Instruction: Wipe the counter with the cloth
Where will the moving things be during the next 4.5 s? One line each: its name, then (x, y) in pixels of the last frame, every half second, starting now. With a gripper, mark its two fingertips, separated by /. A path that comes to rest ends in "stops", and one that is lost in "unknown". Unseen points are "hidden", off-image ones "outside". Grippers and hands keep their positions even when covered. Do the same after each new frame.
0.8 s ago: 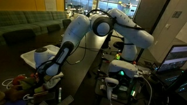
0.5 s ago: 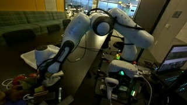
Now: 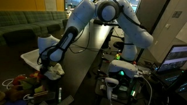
white cloth: (54, 72) (53, 63) (50, 46) (44, 42) (45, 53) (45, 56) stops
gripper: (47, 72)/(47, 72) (50, 56)/(49, 56) (46, 37)/(46, 37) (42, 32)/(42, 32) (44, 35)/(40, 37) (49, 33)/(44, 36) (57, 33)/(52, 36) (67, 36)/(63, 39) (79, 38)/(76, 41) (92, 39)/(91, 41)

